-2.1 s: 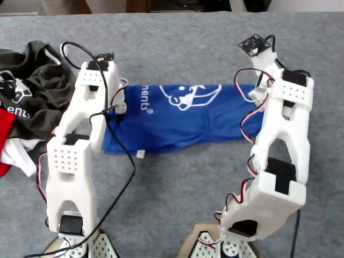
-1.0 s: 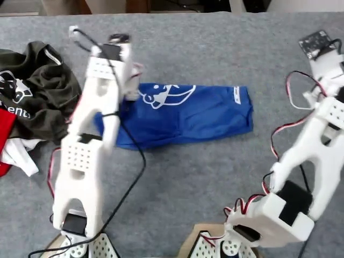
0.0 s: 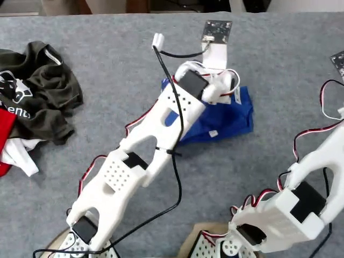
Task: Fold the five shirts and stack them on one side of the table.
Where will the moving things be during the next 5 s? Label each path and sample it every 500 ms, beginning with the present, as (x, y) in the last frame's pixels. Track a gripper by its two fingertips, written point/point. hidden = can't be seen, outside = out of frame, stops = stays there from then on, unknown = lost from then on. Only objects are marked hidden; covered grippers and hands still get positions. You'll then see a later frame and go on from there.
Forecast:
blue printed shirt: (206, 112) (210, 109) (210, 110) (210, 111) (210, 111) (211, 111) (212, 111) (211, 111) (211, 111) (210, 111) (223, 114)
left gripper: (214, 103)/(219, 103) (226, 111)/(239, 112) (195, 103)/(207, 104) (164, 96)/(175, 96) (158, 101)/(169, 101) (163, 93)/(173, 92) (165, 96)/(175, 96) (164, 98)/(174, 97) (158, 83)/(168, 82) (152, 85)/(163, 84) (139, 81)/(150, 80)
right gripper: outside outside outside (231, 95)/(241, 89) (236, 96)/(245, 90) (249, 89)/(258, 82) (252, 98)/(262, 93) (249, 113)/(261, 110) (235, 132)/(248, 131) (235, 133)/(243, 132) (249, 134)/(254, 133)

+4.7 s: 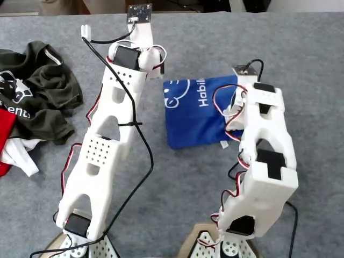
blue printed shirt: (210, 111) (231, 116) (300, 166) (315, 194) (322, 207) stops
red printed shirt: (3, 137) (3, 137) (3, 137) (3, 137) (3, 137) (3, 137) (3, 137) (2, 138) (2, 139) (2, 157) (2, 164)
left gripper: (150, 86)/(161, 85) (131, 78)/(143, 76) (127, 75)/(139, 74) (127, 75)/(139, 74) (99, 68)/(111, 67) outside outside outside outside outside outside
right gripper: (235, 133)/(240, 132) (258, 134)/(263, 134) (331, 185)/(333, 189) (336, 228)/(337, 232) (338, 242)/(340, 252) outside (306, 175)/(318, 174) stops

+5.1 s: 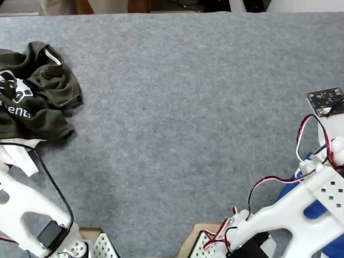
red printed shirt: (2, 164) (2, 164) (2, 164) hidden (90, 76) (132, 119) (147, 138) (149, 142) (149, 142) (150, 142) (158, 136)
left gripper: outside outside outside outside (99, 67)/(106, 65) (151, 108)/(160, 108) (153, 127)/(177, 121) (59, 132)/(80, 115) (20, 164)/(36, 147) (27, 178)/(40, 166) (27, 172)/(37, 157)
right gripper: (306, 175)/(318, 174) (306, 175)/(318, 174) (306, 175)/(318, 174) (306, 175)/(318, 174) (306, 175)/(318, 174) (308, 175)/(319, 173) (316, 173)/(327, 169) (260, 139)/(272, 132) (175, 120)/(186, 111) (147, 118)/(154, 112) (167, 99)/(171, 95)

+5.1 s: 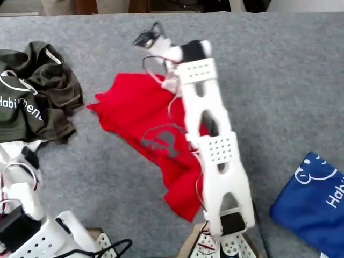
red printed shirt: (160, 134) (190, 130) (204, 128) stops
left gripper: (26, 170)/(36, 154) (62, 141)/(79, 126) (108, 110)/(127, 99) (116, 109)/(132, 104) (113, 119)/(125, 117) (103, 121)/(112, 119) (105, 111)/(115, 107) (114, 98)/(124, 92) (117, 96)/(125, 90) (118, 94)/(127, 89) (120, 90)/(130, 84)
right gripper: (172, 94)/(176, 91) (238, 94)/(242, 92) (263, 104)/(268, 102) stops

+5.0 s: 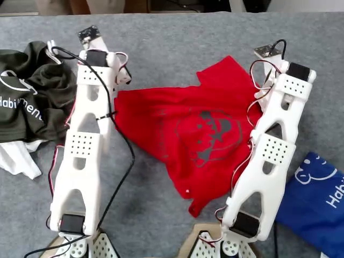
red printed shirt: (202, 129) (202, 129) (202, 129) (203, 130) (202, 132) (201, 134) (199, 135) (198, 134) (197, 129) (200, 110) (212, 102)
left gripper: (120, 90)/(130, 84) (119, 97)/(128, 91) (124, 97)/(128, 95) (124, 100)/(128, 97) (122, 102)/(126, 100) (118, 105)/(123, 104) (115, 108)/(120, 107) (112, 105)/(117, 104) (106, 105)/(112, 104) (93, 87)/(99, 85) (59, 69)/(64, 67)
right gripper: (263, 104)/(268, 102) (263, 104)/(268, 102) (263, 104)/(268, 102) (259, 100)/(268, 96) (250, 96)/(259, 91) (239, 92)/(247, 87) (227, 87)/(235, 82) (230, 79)/(235, 76) (240, 69)/(245, 66) (271, 48)/(276, 44) (331, 60)/(338, 57)

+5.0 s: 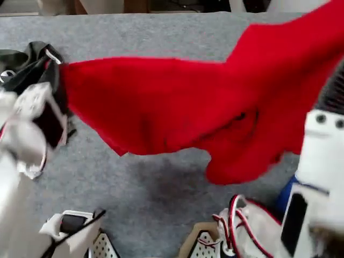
red printed shirt: (212, 102) (204, 121) (196, 141) (184, 121) (178, 103) (178, 109) (183, 121) (185, 131) (187, 137) stops
left gripper: (59, 69)/(64, 67) (69, 88)/(74, 86) (79, 106)/(84, 105) (92, 66)/(98, 64) (93, 43)/(98, 41) (89, 57)/(95, 55) (105, 74)/(111, 74) (102, 99)/(107, 99) (104, 118)/(110, 118) (103, 129)/(110, 129) (102, 139)/(110, 141)
right gripper: (331, 60)/(338, 57) (306, 58)/(312, 55) (281, 56)/(286, 53) (250, 34)/(255, 32) (239, 23)/(245, 20) (240, 37)/(245, 34) (254, 60)/(259, 58) (262, 74)/(267, 71) (266, 102)/(271, 99) (257, 121)/(264, 117) (248, 140)/(257, 134)

